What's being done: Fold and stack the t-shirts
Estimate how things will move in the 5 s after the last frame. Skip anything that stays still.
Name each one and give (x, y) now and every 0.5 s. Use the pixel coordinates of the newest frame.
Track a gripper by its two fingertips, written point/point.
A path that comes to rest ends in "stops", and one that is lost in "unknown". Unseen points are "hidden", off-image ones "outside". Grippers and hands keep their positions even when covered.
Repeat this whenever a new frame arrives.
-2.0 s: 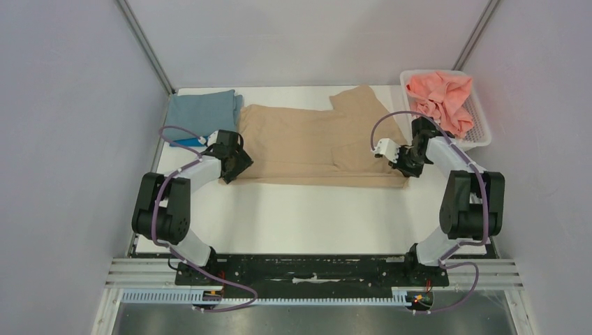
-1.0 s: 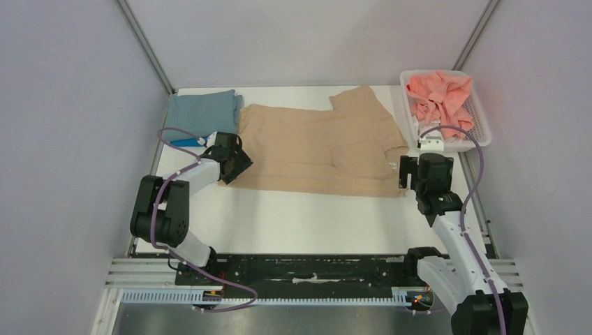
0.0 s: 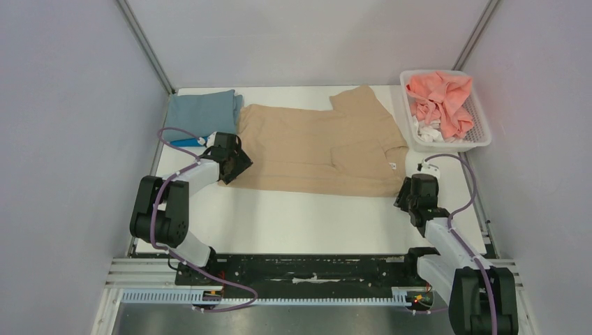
robot's right gripper: (398, 198)/(409, 201) (401, 190)/(408, 192) (393, 174)/(400, 175) (384, 150)/(392, 149) (378, 151)/(386, 145) (376, 151)/(377, 150) (389, 160)/(389, 160) (405, 194)/(406, 194) (422, 198)/(439, 202) (363, 178)/(387, 173) (373, 186)/(396, 190)

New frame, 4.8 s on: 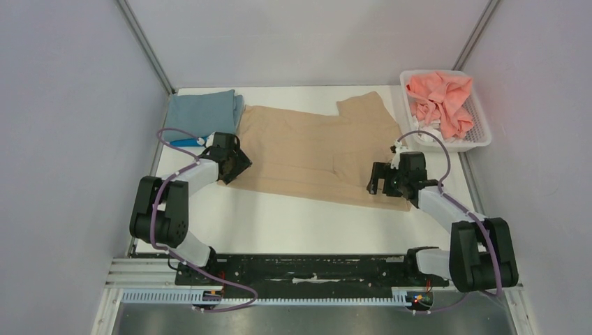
tan t-shirt: (325, 154) (325, 166) (326, 172) (327, 178) (327, 182) stops
robot's left gripper: (236, 176)/(249, 166) (240, 199)/(254, 188) (231, 229)/(248, 215) (234, 199)/(252, 186) (243, 145)/(260, 133) (239, 140)/(251, 132) (246, 141)/(247, 140) (247, 143)/(247, 143) stops
robot's right gripper: (368, 188)/(392, 189) (378, 194)/(402, 198) (385, 198)/(407, 209) (395, 176)/(419, 186) (361, 147)/(385, 149) (360, 137)/(384, 139) (359, 133)/(383, 134) (353, 102)/(375, 102) (354, 110)/(375, 106) (358, 116)/(375, 114) (368, 120)/(369, 120)

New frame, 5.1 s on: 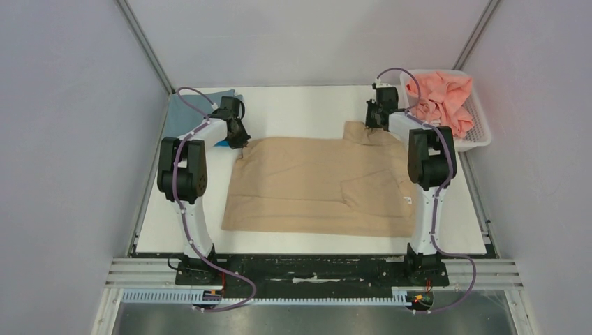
tan t-shirt: (327, 183) (327, 188) (324, 197) (324, 201) (324, 203) (324, 203) (323, 203) (318, 200) (316, 182) (315, 172) (315, 172)
robot's left gripper: (246, 146)/(246, 146) (245, 152)/(245, 152) (237, 168)/(237, 168) (234, 171)/(234, 171) (223, 193)/(236, 187) (237, 181)/(254, 170) (251, 195)/(269, 187) (252, 209)/(272, 202) (281, 230)/(300, 224) (292, 236)/(314, 232) (265, 222)/(287, 216)
robot's right gripper: (369, 122)/(369, 122) (373, 136)/(374, 136) (387, 160)/(387, 160) (388, 180)/(389, 180) (389, 195)/(401, 196) (384, 182)/(411, 184) (363, 199)/(387, 200) (359, 180)/(381, 184) (323, 118)/(342, 121) (315, 109)/(333, 107) (339, 93)/(358, 90)

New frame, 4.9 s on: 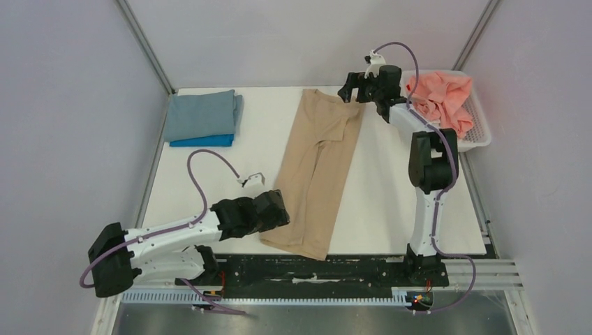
tan t-shirt: (315, 172) (315, 172) (315, 173) (314, 173) (314, 173) (318, 180) (319, 172) (320, 156) (319, 149) stops
robot's left gripper: (266, 222)/(288, 216) (256, 233)/(272, 230) (263, 236)/(263, 236) (263, 236)/(263, 236) (266, 237)/(266, 237) (284, 255)/(284, 255) (294, 235)/(294, 235) (295, 181)/(295, 181) (299, 151)/(299, 151) (296, 149)/(296, 149) (285, 143)/(302, 138)
robot's right gripper: (338, 93)/(358, 90) (346, 148)/(368, 143) (333, 189)/(355, 179) (317, 268)/(322, 245) (318, 260)/(320, 252) (339, 260)/(339, 260) (340, 240)/(340, 240) (341, 190)/(342, 190) (346, 165)/(347, 164) (345, 159)/(345, 159) (342, 148)/(357, 145)

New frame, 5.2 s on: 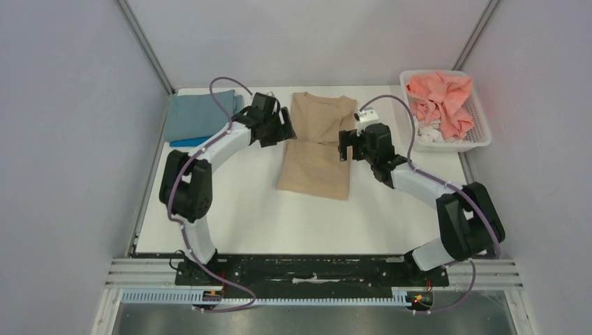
tan t-shirt: (318, 145) (319, 145) (319, 145) (320, 149) (319, 156) (313, 188) (312, 188) (313, 174) (315, 163) (315, 161) (314, 157)
robot's left gripper: (278, 143)/(296, 137) (270, 189)/(283, 185) (284, 186)/(284, 186) (285, 186)/(285, 186) (281, 200)/(281, 200) (272, 245)/(272, 245) (270, 234)/(270, 234) (275, 178)/(275, 178) (279, 145)/(279, 145) (285, 134)/(285, 134) (270, 131)/(284, 124)
robot's right gripper: (339, 147)/(363, 142) (337, 191)/(358, 184) (338, 198)/(356, 194) (340, 196)/(346, 195) (342, 211)/(342, 211) (337, 253)/(337, 253) (334, 240)/(334, 239) (344, 184)/(345, 184) (352, 156)/(353, 156) (354, 146)/(355, 146) (346, 135)/(367, 137)

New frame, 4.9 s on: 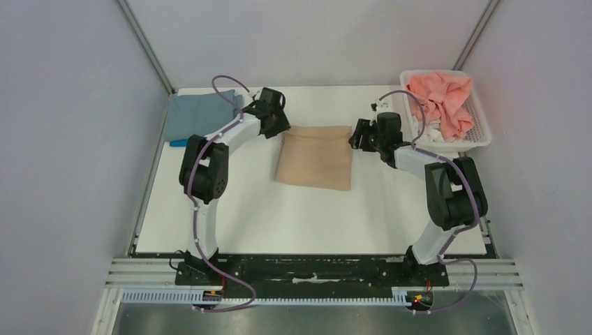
tan t-shirt: (314, 157) (314, 157) (313, 156) (313, 158) (314, 161) (318, 161) (323, 160) (297, 152) (265, 121) (244, 102) (232, 94)
robot's left gripper: (277, 133)/(287, 128) (284, 127)/(298, 120) (293, 131)/(306, 124) (288, 138)/(303, 132) (266, 143)/(284, 136) (280, 164)/(290, 160) (302, 159)/(302, 159) (269, 135)/(269, 135) (240, 102)/(240, 102) (227, 88)/(227, 88) (217, 71)/(217, 71)
robot's right gripper: (349, 141)/(363, 142) (335, 130)/(355, 129) (322, 132)/(339, 134) (323, 137)/(341, 138) (359, 128)/(383, 131) (371, 141)/(396, 144) (374, 143)/(400, 147) (381, 145)/(408, 150) (382, 148)/(408, 153) stops

